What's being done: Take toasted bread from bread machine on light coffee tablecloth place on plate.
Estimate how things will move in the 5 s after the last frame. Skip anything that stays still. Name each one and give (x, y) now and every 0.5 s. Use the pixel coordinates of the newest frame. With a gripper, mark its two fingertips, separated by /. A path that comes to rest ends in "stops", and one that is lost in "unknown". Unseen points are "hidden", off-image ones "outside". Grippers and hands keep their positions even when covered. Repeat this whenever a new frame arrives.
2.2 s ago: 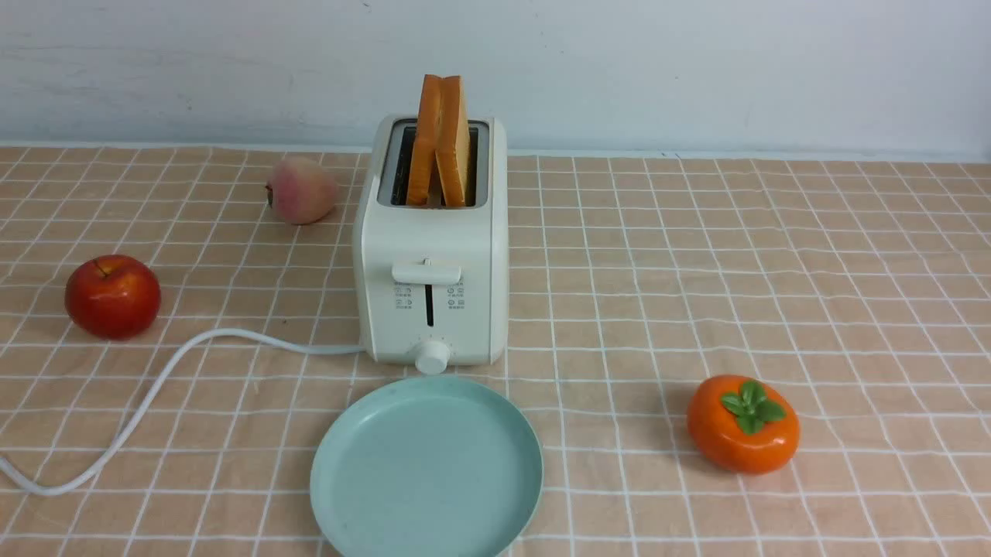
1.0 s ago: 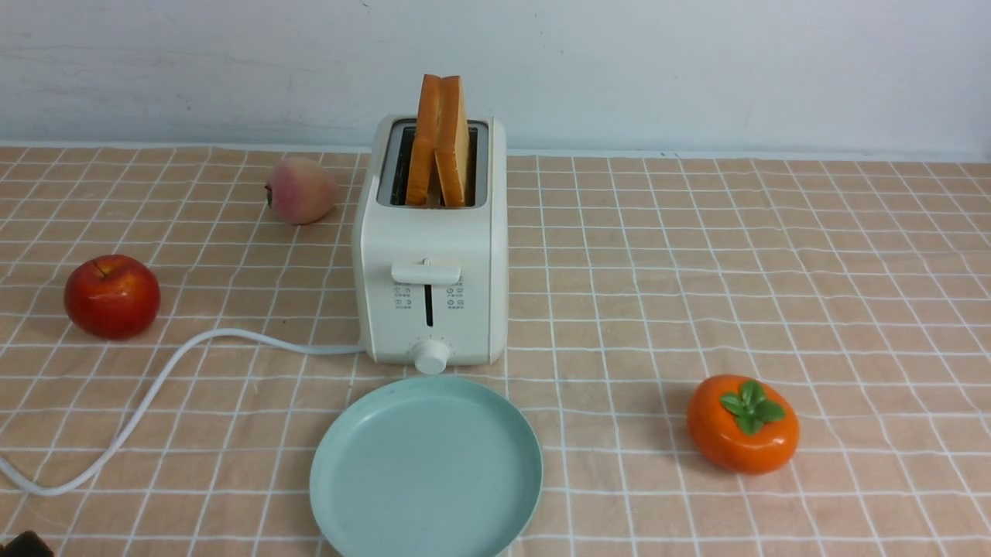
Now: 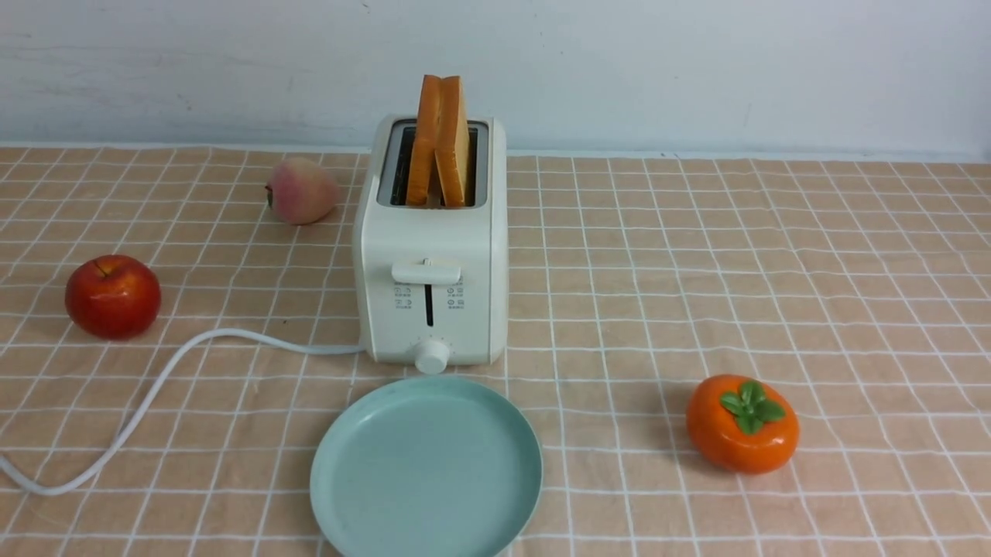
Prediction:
toasted bread slice: (423, 145) (423, 145) (423, 145) (422, 145) (420, 144) (415, 128) (399, 59) (371, 248) (393, 425) (465, 431) (458, 435)
robot's left gripper: outside (118, 395)/(118, 395) (272, 193)/(272, 193) (384, 151)/(410, 148) (409, 175)/(444, 178) (410, 170)/(435, 172) (391, 32)/(400, 33) (324, 165)/(334, 165) (361, 432)/(370, 434) (438, 428)/(445, 429) (427, 429)/(436, 429)

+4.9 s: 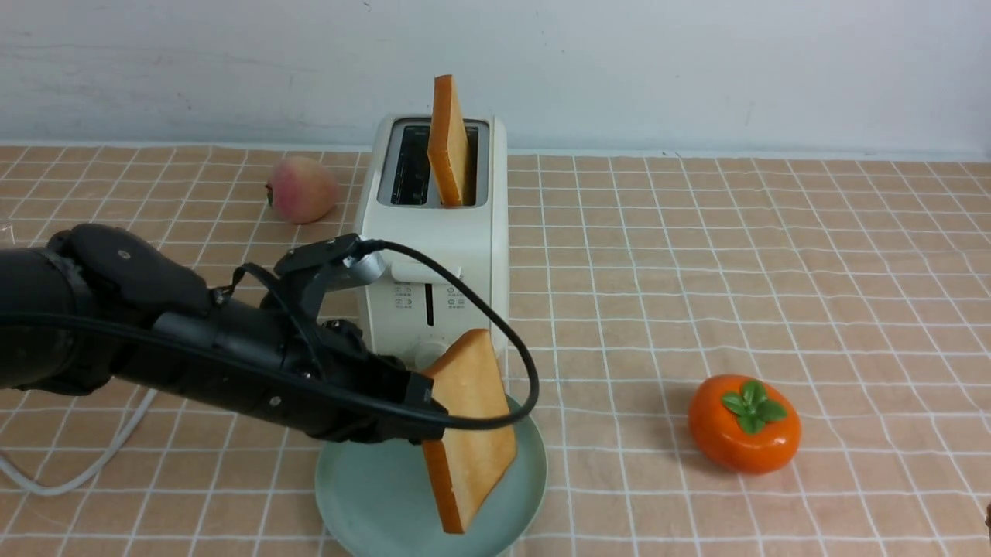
toasted bread slice: (468, 430) (418, 455) (423, 462) (427, 469) (427, 469) (427, 469) (427, 469) (427, 469) (419, 471) (401, 475) (401, 475)
toasted bread slice: (448, 145) (448, 145) (448, 145) (448, 145) (448, 145) (477, 119) (473, 236) (470, 353) (427, 410) (430, 446) (435, 453)
light teal plate: (430, 469) (434, 467) (434, 467) (434, 467) (434, 467) (434, 467) (434, 467) (434, 467) (425, 468) (409, 470) (409, 470)
robot's left gripper: (434, 430)/(441, 430) (326, 437)/(368, 447) (156, 359)/(156, 359) outside outside outside outside outside outside outside outside
robot's right gripper: outside outside (862, 339)/(884, 346) (570, 224)/(619, 220) (415, 118)/(483, 119) (480, 92)/(495, 90) outside (504, 319)/(519, 316) (434, 396)/(448, 398) (471, 420)/(528, 409) (806, 142)/(824, 138)

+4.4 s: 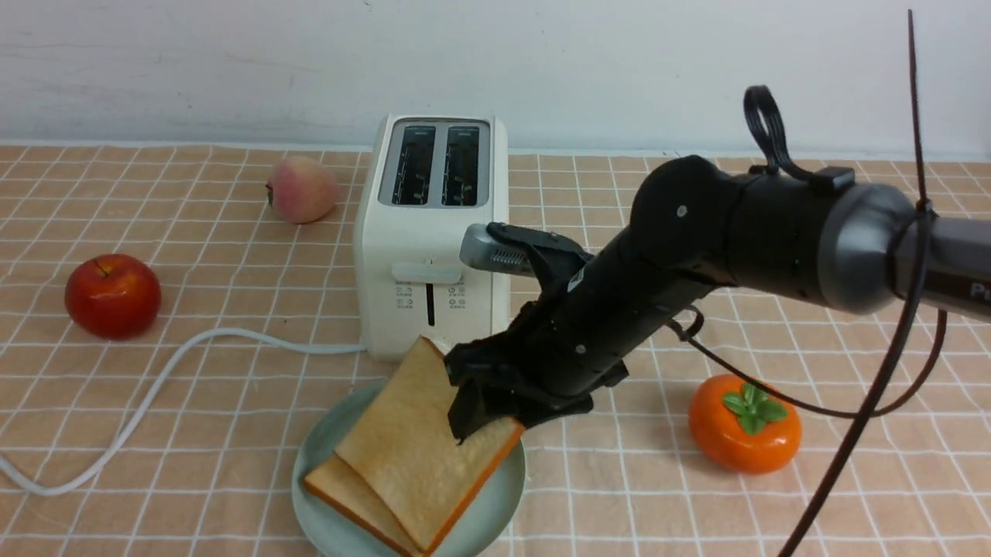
toasted bread slice: (429, 444) (434, 452) (439, 460) stops
robot's right gripper: (449, 425)/(494, 423) (721, 203)/(760, 191) outside outside outside outside outside outside outside outside outside

